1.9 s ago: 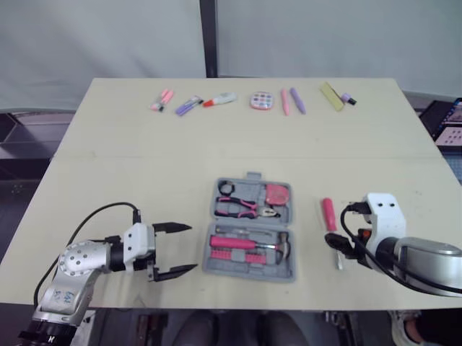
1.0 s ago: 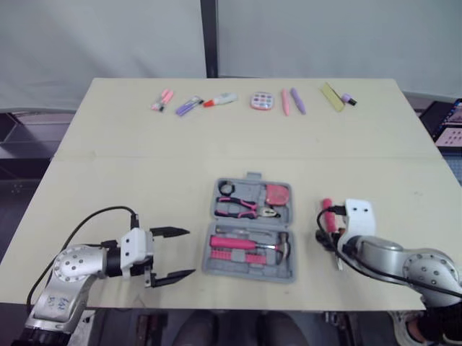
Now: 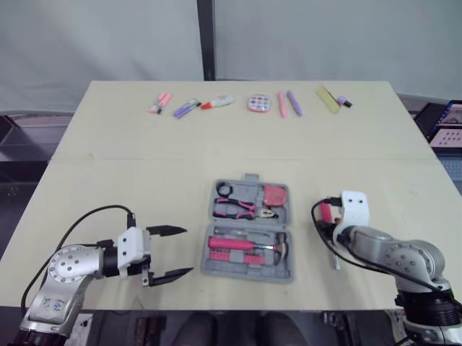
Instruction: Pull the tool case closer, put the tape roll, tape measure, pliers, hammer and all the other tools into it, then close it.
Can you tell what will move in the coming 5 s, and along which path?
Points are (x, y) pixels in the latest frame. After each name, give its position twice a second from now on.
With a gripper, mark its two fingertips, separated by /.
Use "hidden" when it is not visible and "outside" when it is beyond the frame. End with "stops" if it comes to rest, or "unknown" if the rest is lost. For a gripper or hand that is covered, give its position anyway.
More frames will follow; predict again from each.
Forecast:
pink-handled screwdriver: (331, 231) (331, 231) (315, 223) (276, 241) (257, 252) (246, 260) (241, 266) (243, 268) stops
left gripper: (188, 230)/(193, 268) (188, 231)/(193, 269) (186, 231)/(191, 269) (177, 236)/(182, 273) (176, 239)/(181, 277) (176, 241)/(181, 279) (177, 243)/(181, 282) (178, 244)/(183, 283) (180, 242)/(186, 281) (181, 243)/(186, 281) (180, 246)/(187, 285)
right gripper: (318, 226)/(338, 223) (326, 226)/(334, 224) (308, 221)/(313, 216) (268, 242)/(271, 235) (253, 257)/(255, 249) (244, 265)/(246, 257) (236, 274)/(238, 261) (231, 284)/(235, 258) (229, 272)/(234, 252) (229, 258)/(232, 251) (226, 261)/(227, 257)

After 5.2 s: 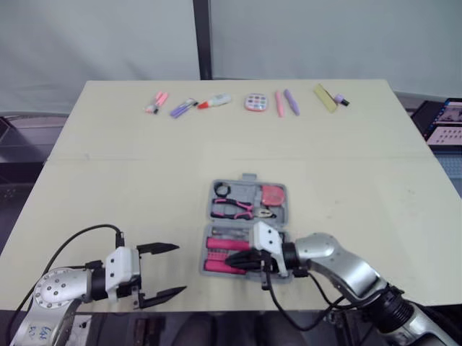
left gripper: (180, 247)/(187, 286) (178, 248)/(184, 288) (178, 249)/(184, 288) (179, 249)/(184, 289) (180, 250)/(185, 291) (180, 243)/(187, 281) (175, 240)/(186, 274) (174, 246)/(179, 260) (184, 238)/(185, 241) (199, 221)/(200, 223) (219, 220)/(219, 222)
right gripper: (224, 262)/(225, 259) (229, 266)/(230, 263) (232, 267)/(233, 265) (232, 268)/(232, 265) (231, 268)/(232, 265) (238, 256)/(239, 253) (280, 262)/(284, 253) (318, 270)/(323, 261) (321, 255)/(324, 250) (311, 231)/(312, 228) (297, 227)/(298, 225)

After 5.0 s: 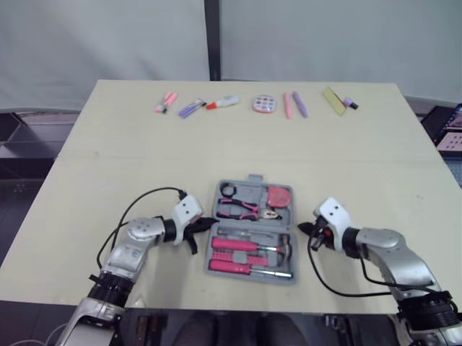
pink-handled screwdriver: (248, 270) (250, 270) (254, 279) (254, 290) (253, 296) (253, 299) stops
grey tool case: (253, 232) (254, 232) (256, 238) (255, 248) (255, 253) stops
left gripper: (219, 220)/(219, 222) (220, 220)/(220, 223) (220, 229)/(220, 231) (220, 238)/(220, 240) (219, 242)/(219, 245) (218, 246)/(218, 248) (212, 246)/(212, 248) (203, 255)/(204, 258) (223, 273)/(223, 276) (231, 281)/(231, 284) (230, 286)/(230, 289)
right gripper: (297, 227)/(298, 225) (291, 229)/(292, 226) (290, 234)/(290, 231) (290, 242)/(291, 240) (290, 248)/(291, 245) (290, 250)/(290, 248) (295, 251)/(296, 249) (312, 229)/(313, 226) (297, 216)/(309, 208) (286, 209)/(297, 206) (276, 205)/(287, 206)

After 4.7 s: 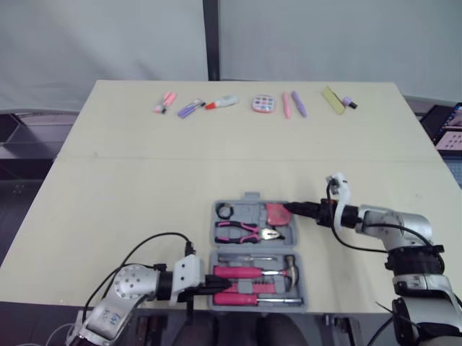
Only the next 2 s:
pink-handled screwdriver: (253, 300) (252, 300) (249, 301) (245, 306) hidden
grey tool case: (255, 256) (253, 256) (250, 254) (254, 278) (257, 288)
left gripper: (232, 283)/(232, 285) (229, 288)/(229, 291) (229, 282)/(229, 285) (199, 275)/(200, 278) (136, 288)/(137, 291)
right gripper: (283, 206)/(292, 206) (271, 205)/(283, 206) (274, 209)/(287, 200) (300, 278)/(301, 247) (328, 317)/(325, 274)

